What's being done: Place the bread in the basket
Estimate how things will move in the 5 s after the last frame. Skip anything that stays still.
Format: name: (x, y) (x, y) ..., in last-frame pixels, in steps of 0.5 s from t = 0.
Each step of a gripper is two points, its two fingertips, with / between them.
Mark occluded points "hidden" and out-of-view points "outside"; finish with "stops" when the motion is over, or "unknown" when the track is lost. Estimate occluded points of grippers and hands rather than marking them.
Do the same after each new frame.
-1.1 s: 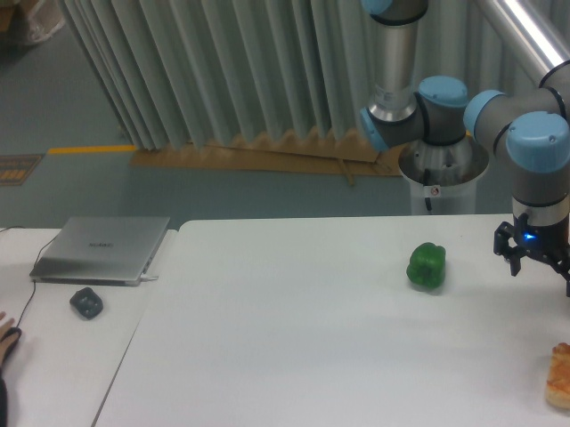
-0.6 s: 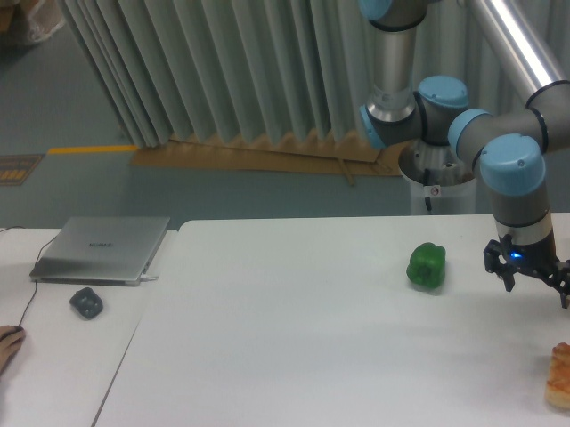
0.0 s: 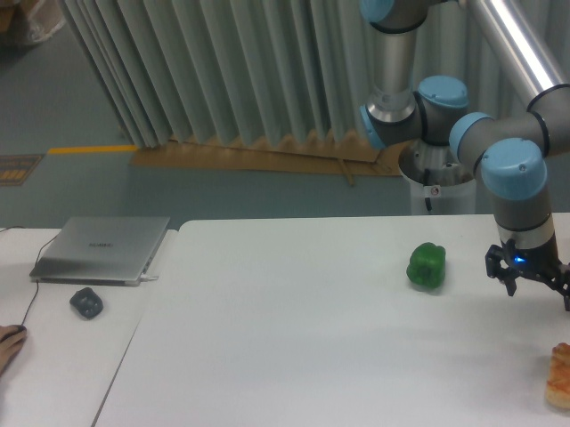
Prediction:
golden-brown bread: (560, 377) (560, 377) (560, 377) (560, 377) (560, 377) (558, 375) (559, 339) hidden hidden hidden hidden
gripper: outside/(516, 294) outside/(531, 326) outside/(545, 347) outside/(541, 353) outside/(541, 357) outside/(562, 356) outside/(559, 328) outside outside outside outside

